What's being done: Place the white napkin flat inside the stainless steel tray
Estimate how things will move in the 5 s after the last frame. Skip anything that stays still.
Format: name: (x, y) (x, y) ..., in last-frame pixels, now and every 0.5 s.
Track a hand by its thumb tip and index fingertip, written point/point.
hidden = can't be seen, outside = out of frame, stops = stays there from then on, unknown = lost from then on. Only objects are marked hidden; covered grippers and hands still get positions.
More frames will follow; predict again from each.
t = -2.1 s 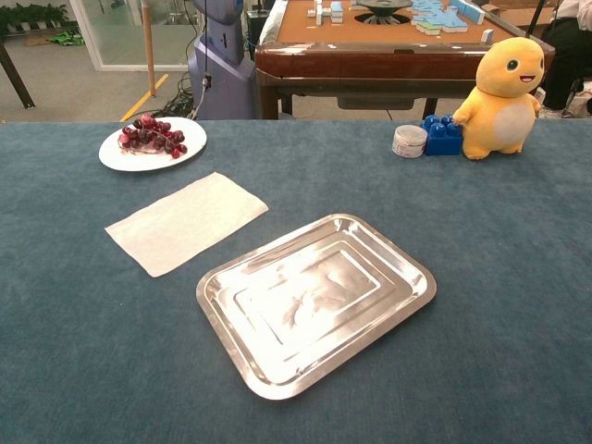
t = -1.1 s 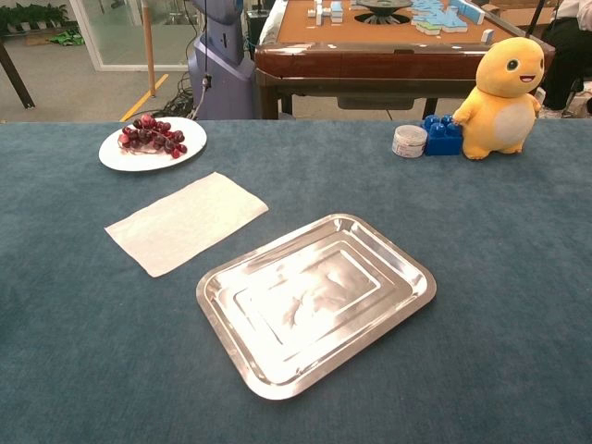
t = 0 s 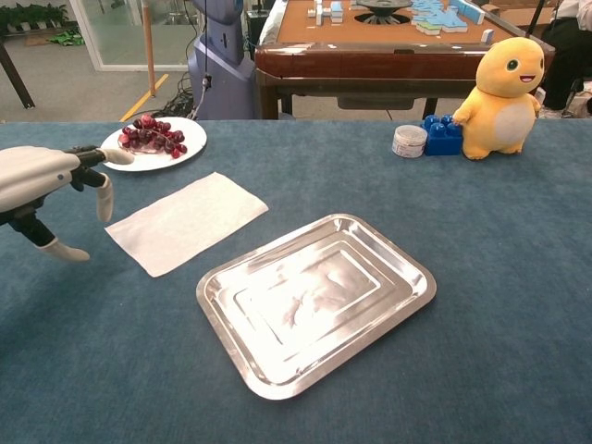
five-fingered robot hand: (87, 256)/(105, 219) (102, 256)/(117, 230) (111, 265)/(128, 241) (119, 271)/(137, 247) (122, 275)/(141, 251) (128, 278)/(145, 255) (132, 279)/(150, 255) (137, 277)/(152, 254) (140, 275)/(154, 255) (144, 274)/(154, 256) (147, 272)/(155, 255)

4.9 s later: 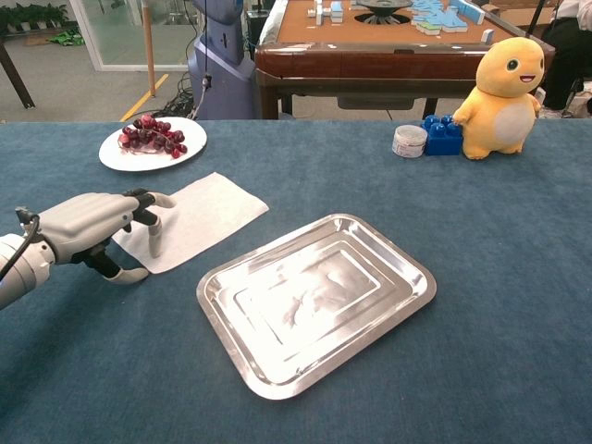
white napkin: (186, 222) (186, 222) (186, 222) (186, 222) (186, 221) (187, 217) (188, 214) (190, 204) (193, 214) (187, 228) (188, 244)
five-fingered robot hand: (147, 272)/(155, 255) (149, 270)/(155, 253) (150, 269)/(155, 253) (149, 268)/(154, 253) (150, 264)/(146, 253) (150, 255)/(145, 251) (148, 248)/(142, 242) (137, 224)/(130, 218) (131, 225)/(124, 219) (122, 231)/(114, 225) (120, 247)/(112, 239)

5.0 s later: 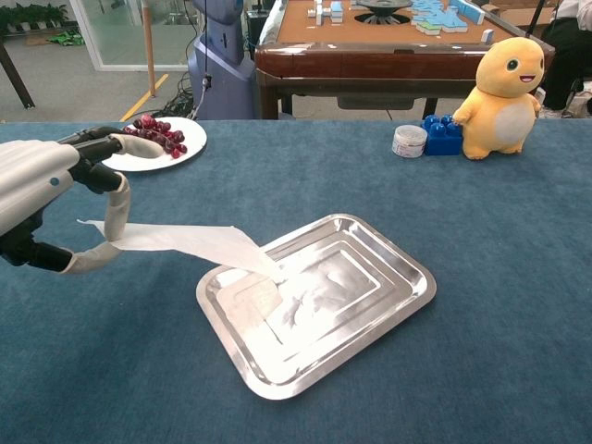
white napkin: (188, 244) (191, 260) (187, 282) (191, 290) (198, 296) (210, 307) (233, 302) (239, 298) (240, 300) (242, 310) (245, 312)
five-fingered robot hand: (120, 247)/(112, 239) (114, 265)/(107, 257) (114, 290)/(112, 281) (117, 302)/(115, 293) (120, 315)/(117, 305) (125, 321)/(122, 312) (132, 323)/(130, 314) (140, 324)/(138, 317) (149, 330)/(146, 323) (155, 339)/(152, 332) (160, 342)/(157, 336)

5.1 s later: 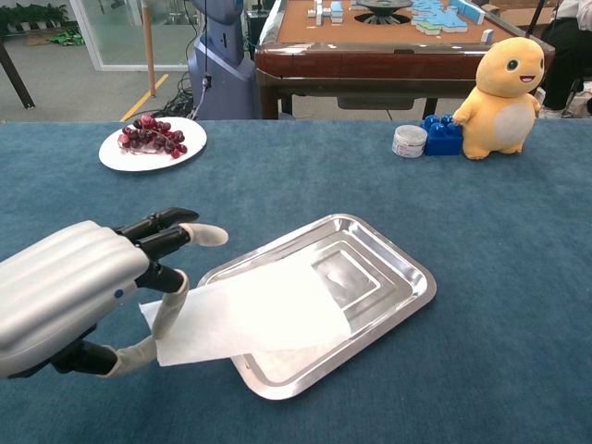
white napkin: (246, 313) (248, 314) (251, 317) (257, 316) (267, 315) (279, 313) (289, 311) (299, 308) (306, 304) (312, 301) (315, 299)
five-fingered robot hand: (161, 343)/(158, 337) (168, 352)/(210, 297) (173, 363)/(208, 301) (180, 364)/(199, 318) (193, 365)/(207, 325) (210, 364)/(224, 325) (223, 365)/(237, 327) (234, 362)/(251, 323) (242, 357)/(262, 317) (246, 353)/(270, 313) (248, 349)/(274, 307)

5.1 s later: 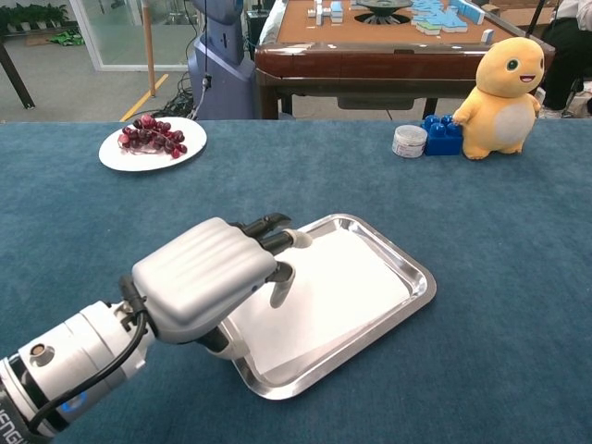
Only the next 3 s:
five-fingered robot hand: (249, 348)/(275, 305) (241, 331)/(269, 290) (233, 325)/(262, 285) (214, 324)/(246, 279) (154, 293)/(191, 236) (57, 236)/(94, 165) outside

